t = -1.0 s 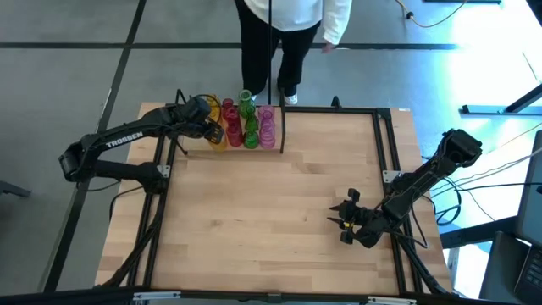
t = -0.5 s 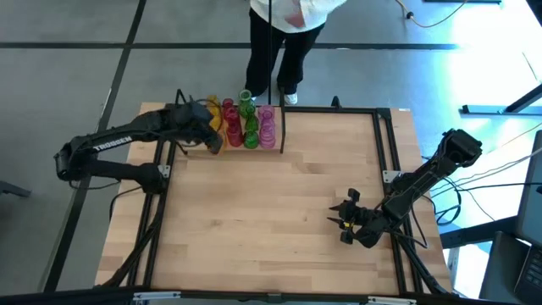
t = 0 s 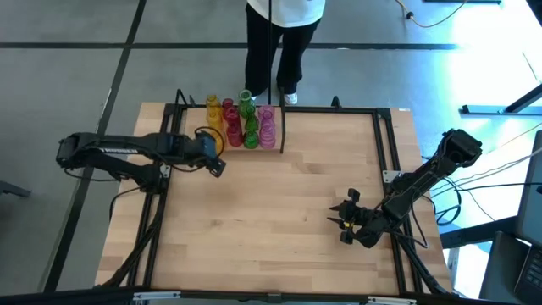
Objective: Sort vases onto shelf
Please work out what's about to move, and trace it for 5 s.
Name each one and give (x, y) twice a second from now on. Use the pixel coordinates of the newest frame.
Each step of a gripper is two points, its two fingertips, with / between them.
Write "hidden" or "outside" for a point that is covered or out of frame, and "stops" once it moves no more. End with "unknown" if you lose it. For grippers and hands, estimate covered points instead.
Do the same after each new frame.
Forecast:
robot's left gripper: (215, 156)/(220, 159) (216, 151)/(221, 153) (212, 144)/(218, 147) (214, 150)/(219, 153) (224, 164)/(224, 164) (224, 161)/(224, 162) (218, 171)/(218, 171) (214, 168)/(214, 168) stops
robot's right gripper: (328, 217)/(329, 210) (327, 216)/(329, 208) (327, 215)/(329, 208) (327, 217)/(329, 209) (328, 221)/(327, 219) (323, 200)/(323, 200) (331, 182)/(331, 182) (338, 172)/(338, 171) stops

